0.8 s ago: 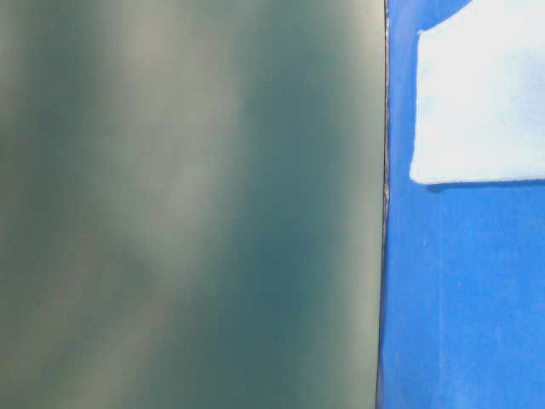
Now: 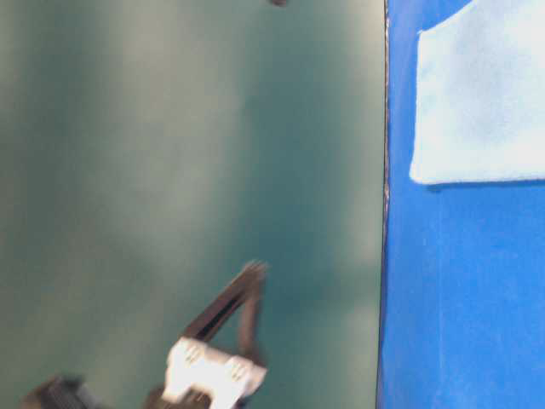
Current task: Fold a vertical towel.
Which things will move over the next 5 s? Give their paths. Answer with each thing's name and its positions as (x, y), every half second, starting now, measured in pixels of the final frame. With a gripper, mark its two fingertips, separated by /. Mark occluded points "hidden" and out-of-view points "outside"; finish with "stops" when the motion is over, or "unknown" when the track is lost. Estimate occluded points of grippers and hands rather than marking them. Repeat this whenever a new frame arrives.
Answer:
light blue towel: (487, 94) (487, 94) (487, 94) (487, 94) (478, 98) (466, 99) (456, 95) (454, 89) (482, 84) (492, 84) (492, 85)
left gripper: (253, 263)/(263, 266) (366, 186)/(372, 188) (424, 161)/(432, 164) (425, 163)/(431, 166) (407, 172)/(413, 175) (371, 173)/(377, 176) (357, 171)/(364, 174) (366, 169)/(374, 172) (464, 161)/(473, 166) (521, 153)/(530, 158) (525, 156)/(543, 164)
right gripper: (277, 3)/(283, 3) (387, 39)/(393, 34) (429, 50)/(435, 44) (429, 48)/(434, 42) (408, 58)/(413, 53) (376, 63)/(381, 58) (355, 38)/(360, 33) (341, 14)/(347, 10) outside outside outside

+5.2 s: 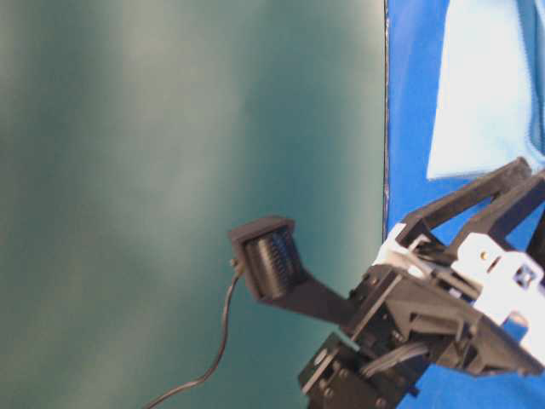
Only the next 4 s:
left gripper: (523, 160)/(543, 170) (379, 206)/(407, 221) (213, 305)/(233, 316) outside outside outside outside outside outside

